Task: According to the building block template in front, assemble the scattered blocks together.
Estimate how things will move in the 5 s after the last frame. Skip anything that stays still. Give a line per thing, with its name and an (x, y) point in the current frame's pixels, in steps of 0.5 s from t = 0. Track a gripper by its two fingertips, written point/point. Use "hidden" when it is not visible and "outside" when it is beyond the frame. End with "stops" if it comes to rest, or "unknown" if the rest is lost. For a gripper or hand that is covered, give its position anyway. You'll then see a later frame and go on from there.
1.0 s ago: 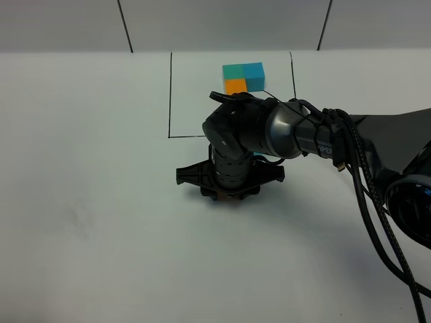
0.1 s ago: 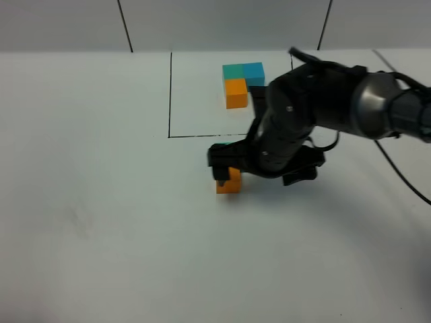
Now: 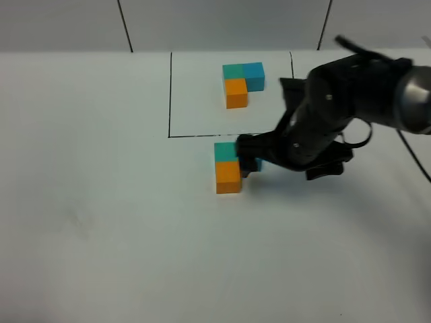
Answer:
black robot gripper: (245, 175)/(310, 178) (385, 141)/(426, 144) outside outside outside outside outside outside outside outside outside

